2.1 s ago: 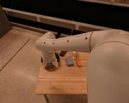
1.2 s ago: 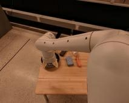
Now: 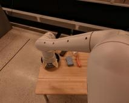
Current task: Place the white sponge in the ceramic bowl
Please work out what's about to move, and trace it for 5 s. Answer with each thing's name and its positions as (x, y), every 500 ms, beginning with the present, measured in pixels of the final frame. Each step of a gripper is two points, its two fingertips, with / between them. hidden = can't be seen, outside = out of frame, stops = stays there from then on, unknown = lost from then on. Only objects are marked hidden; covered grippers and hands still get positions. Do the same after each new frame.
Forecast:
robot's right gripper: (45, 67)/(57, 66) (41, 60)/(54, 58) (40, 58)/(53, 57) (42, 58)/(55, 56) (54, 54)/(65, 54) (56, 51)/(67, 53) (66, 52)/(77, 52) (67, 49)/(77, 50) (65, 49)/(73, 54) (65, 53)/(74, 56) (64, 57)/(74, 55)

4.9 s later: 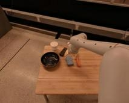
blue-gray sponge: (70, 61) (70, 61) (70, 61) (70, 61) (70, 61) (70, 61) (70, 61) (70, 59) (69, 55) (65, 54) (59, 55)
robot's right gripper: (65, 57)/(74, 55) (65, 57)/(75, 55) (65, 57)/(74, 55) (67, 57)/(76, 55) (66, 57)/(75, 55) (65, 59)/(74, 57) (65, 61)/(72, 59) (68, 58)/(69, 58) (68, 52)/(69, 51) (62, 47)/(63, 47) (52, 48)/(53, 48)

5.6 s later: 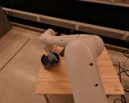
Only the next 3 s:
blue-gray sponge: (51, 56) (50, 57) (50, 57) (51, 58) (51, 59) stops
robot's right gripper: (49, 53)/(49, 53) (47, 54)/(47, 54) (48, 55)/(49, 55) (49, 57)/(50, 56) (46, 60)/(53, 55) (45, 61)/(54, 54) (45, 60)/(54, 53)

